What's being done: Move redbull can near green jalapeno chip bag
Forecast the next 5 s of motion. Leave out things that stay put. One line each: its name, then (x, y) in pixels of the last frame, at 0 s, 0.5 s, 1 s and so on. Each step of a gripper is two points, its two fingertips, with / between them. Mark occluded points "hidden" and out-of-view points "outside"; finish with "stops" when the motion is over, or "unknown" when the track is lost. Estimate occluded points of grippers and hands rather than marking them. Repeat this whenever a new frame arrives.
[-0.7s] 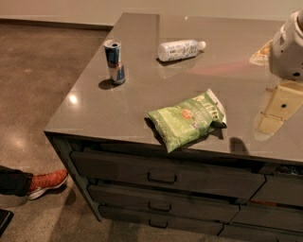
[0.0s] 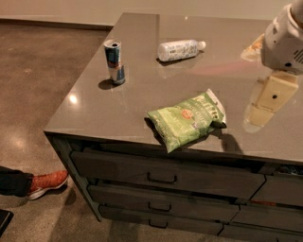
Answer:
Red Bull can: (115, 62) (115, 62) (115, 62) (115, 62) (115, 62) (115, 62) (115, 62) (115, 62) (115, 61) (128, 58) (144, 54)
robot gripper: (250, 129)/(242, 56) (209, 111)/(213, 47) (167, 93)/(184, 38) (139, 79)/(162, 33) (120, 72)/(143, 31) (108, 68)/(129, 31) (101, 65)/(121, 31) (99, 62)/(114, 35) (106, 57)/(112, 46) (119, 53)/(125, 43) (136, 49)/(142, 39)

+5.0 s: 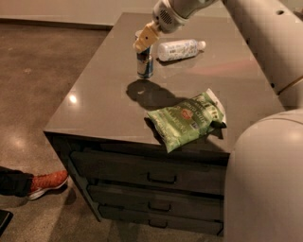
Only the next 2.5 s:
Red Bull can: (144, 54) (159, 55) (171, 62) (179, 69) (185, 73) (186, 75)
robot gripper: (136, 49)/(142, 39) (152, 50)/(157, 40) (164, 57)/(169, 46) (173, 64)/(178, 53) (179, 69)/(184, 58) (178, 76)/(187, 53)

